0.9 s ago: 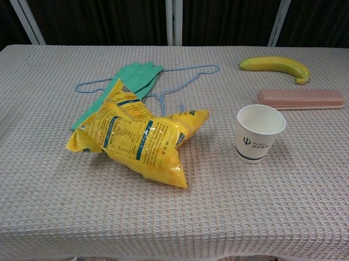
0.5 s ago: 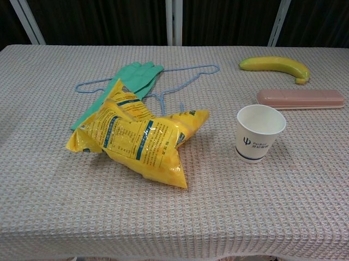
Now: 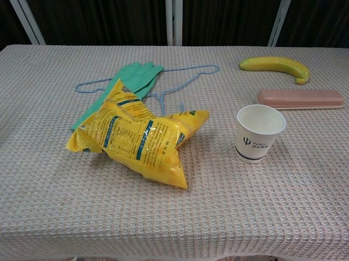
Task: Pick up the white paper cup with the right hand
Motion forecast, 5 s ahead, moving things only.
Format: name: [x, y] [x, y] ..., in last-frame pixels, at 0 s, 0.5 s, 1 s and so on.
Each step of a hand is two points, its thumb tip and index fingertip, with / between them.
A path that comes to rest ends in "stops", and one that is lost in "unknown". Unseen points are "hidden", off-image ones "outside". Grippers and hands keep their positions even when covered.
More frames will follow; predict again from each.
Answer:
white paper cup: [258, 132] [258, 132] [258, 132] [258, 130] [268, 120] [290, 111] [300, 115] [300, 114] [300, 115] [300, 115] [274, 110]
right robot hand: outside [344, 149]/[285, 73] [292, 151]/[235, 88] [269, 146]/[229, 107] [273, 134]/[252, 103] [294, 127]/[284, 89] [314, 136]/[293, 69] [303, 135]/[270, 69] [285, 135]/[249, 79] [285, 134]/[258, 98] [258, 119]/[250, 91]

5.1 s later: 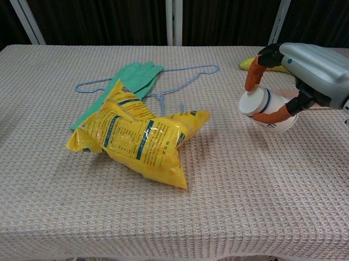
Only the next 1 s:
white paper cup: [269, 109] [275, 118] [285, 138]
right robot hand: [253, 116]/[248, 90] [276, 111]/[275, 88] [287, 149]/[274, 81]

